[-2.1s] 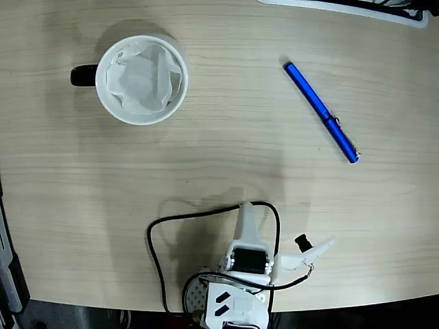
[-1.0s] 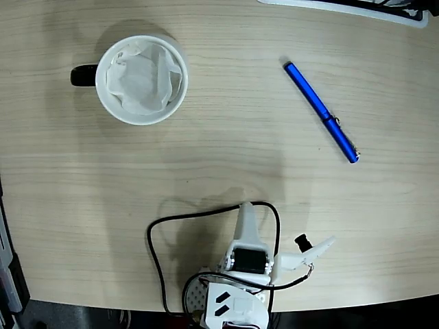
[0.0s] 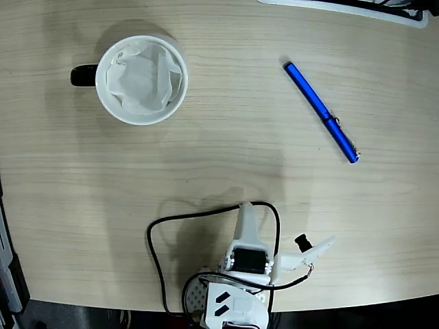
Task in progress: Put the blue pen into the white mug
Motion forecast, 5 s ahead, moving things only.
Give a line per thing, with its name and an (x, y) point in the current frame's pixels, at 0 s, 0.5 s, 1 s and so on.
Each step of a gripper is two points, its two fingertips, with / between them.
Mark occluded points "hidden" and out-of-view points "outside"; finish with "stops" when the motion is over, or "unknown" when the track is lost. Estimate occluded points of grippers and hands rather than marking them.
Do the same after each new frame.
white robot gripper: (246, 204)/(246, 207) (247, 203)/(247, 206) (258, 207)/(257, 209) (290, 207)/(286, 209) (324, 187)/(315, 192) (346, 163)/(332, 172) (361, 145)/(342, 158) (362, 139)/(339, 157) (358, 141)/(337, 157) (356, 140)/(339, 150) (356, 140)/(340, 149)

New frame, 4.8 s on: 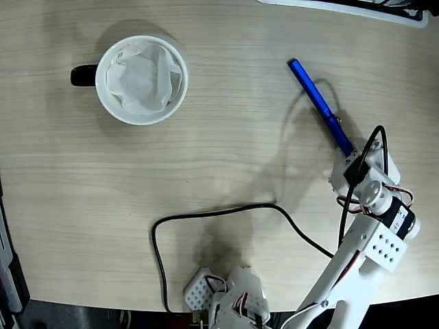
blue pen: (322, 111) (326, 112) (338, 119) (336, 134) (368, 134) (309, 124) (182, 118) (152, 113) (139, 112) (142, 113) (144, 115)
white robot gripper: (355, 140)/(339, 149) (359, 141)/(343, 151) (372, 147)/(356, 156) (387, 148)/(378, 163) (413, 144)/(417, 164) (321, 135)/(346, 144) (161, 134)/(197, 130) (129, 129)/(158, 121) (119, 132)/(146, 123) (127, 141)/(155, 132) (157, 162)/(173, 155)

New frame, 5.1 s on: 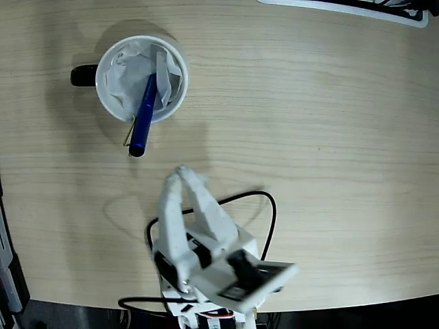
white robot gripper: (174, 174)/(181, 168) (273, 171)/(273, 173) (264, 181)/(264, 185) (249, 201)/(248, 204) (246, 204)/(246, 207) stops

